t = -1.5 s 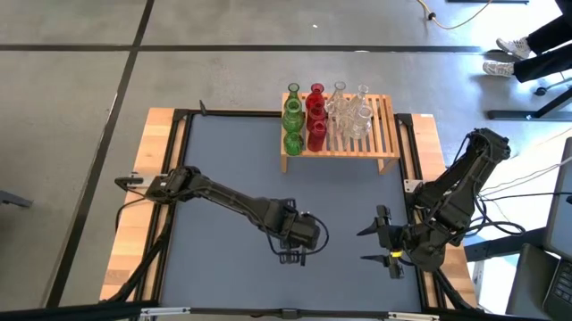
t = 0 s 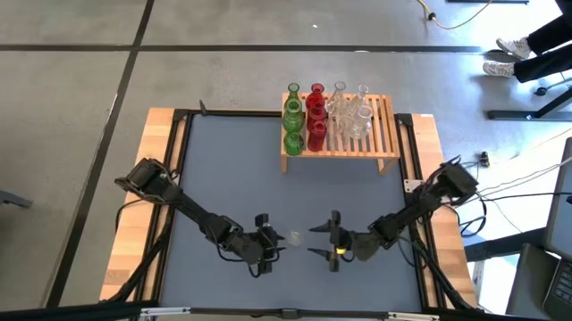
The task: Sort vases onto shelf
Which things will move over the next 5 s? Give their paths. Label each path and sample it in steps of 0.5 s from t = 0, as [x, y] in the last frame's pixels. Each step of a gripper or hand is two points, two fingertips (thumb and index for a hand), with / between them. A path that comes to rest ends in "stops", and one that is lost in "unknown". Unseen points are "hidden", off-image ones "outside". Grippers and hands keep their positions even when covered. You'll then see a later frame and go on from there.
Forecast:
clear glass vase: [295, 238] [296, 238] [297, 238] [303, 235] [323, 220] [343, 204] [360, 188] [363, 169] [366, 150] [365, 145] [363, 144]
robot's right gripper: [308, 248]/[310, 231] [291, 245]/[293, 227] [292, 239]/[292, 234] [299, 239]/[299, 234] [321, 235]/[321, 229] [339, 217]/[339, 211] [363, 184]/[364, 178] [370, 156]/[373, 151] [365, 142]/[369, 138] [364, 136]/[368, 133] [361, 137]/[365, 134]

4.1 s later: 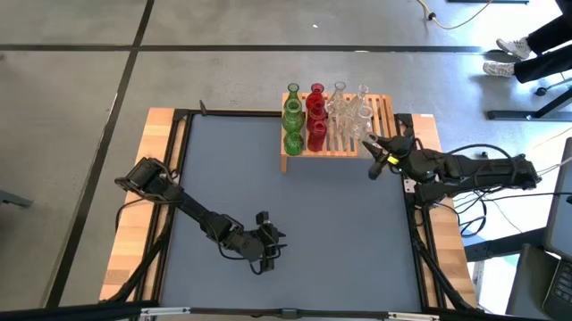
passerby's hand: outside outside outside outside outside [279, 21]/[273, 21] [365, 56]/[359, 58] [468, 99]/[461, 102] [558, 132]/[551, 131] outside outside
robot's right gripper: [365, 141]/[369, 137] [364, 136]/[368, 133] [361, 137]/[365, 134] [358, 137]/[362, 133] [354, 136]/[359, 133] [352, 138]/[360, 131] [354, 135]/[362, 129] [356, 136]/[364, 129] [358, 136]/[368, 127] [360, 136]/[373, 123] [354, 165]/[359, 152]

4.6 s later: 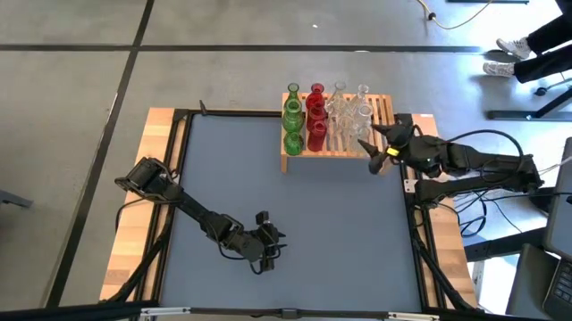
robot's left gripper: [286, 237]/[287, 244] [286, 235]/[286, 242] [278, 232]/[278, 233] [272, 217]/[272, 217] [273, 203]/[273, 203] [245, 180]/[245, 180] [232, 174]/[232, 174] [227, 176]/[227, 176] stops
robot's right gripper: [359, 139]/[371, 126] [355, 172]/[358, 160] [360, 200]/[360, 195] [360, 207]/[360, 207] [355, 205]/[355, 205] [364, 196]/[364, 195] stops

